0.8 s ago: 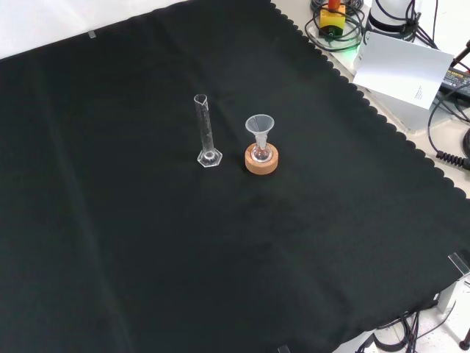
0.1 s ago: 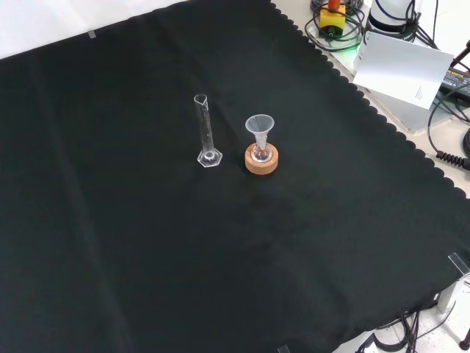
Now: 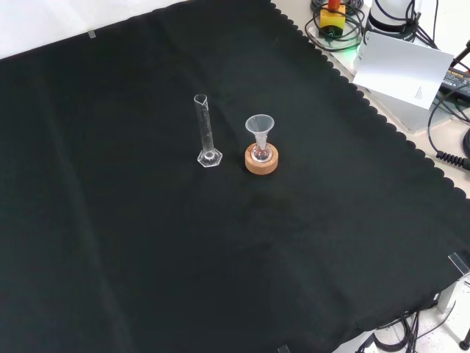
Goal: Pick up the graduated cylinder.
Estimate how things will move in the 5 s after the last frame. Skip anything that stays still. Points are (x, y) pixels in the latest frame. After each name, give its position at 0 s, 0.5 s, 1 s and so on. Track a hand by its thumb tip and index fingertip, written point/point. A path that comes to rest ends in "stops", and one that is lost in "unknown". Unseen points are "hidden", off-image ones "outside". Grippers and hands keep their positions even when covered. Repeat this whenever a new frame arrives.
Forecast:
white five-fingered robot hand: outside outside outside (210, 41)/(157, 32) (209, 51)/(159, 47) (201, 30)/(150, 22) (206, 46)/(156, 40) (218, 85)/(173, 85) (222, 109)/(180, 114) (220, 123)/(179, 129) (218, 131)/(179, 139)

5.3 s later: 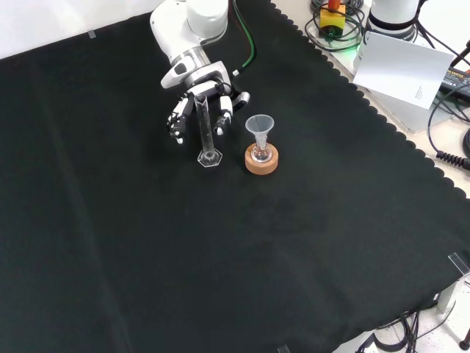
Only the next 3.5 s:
clear glass graduated cylinder: (206, 133) (206, 133) (206, 133) (206, 133) (206, 132) (204, 131) (203, 123) (202, 114)
white five-fingered robot hand: (220, 133)/(180, 142) (219, 134)/(183, 144) (217, 137)/(189, 146) (217, 137)/(191, 146) (216, 137)/(193, 145) (214, 137)/(198, 141) (213, 131)/(198, 133) (211, 124)/(197, 125)

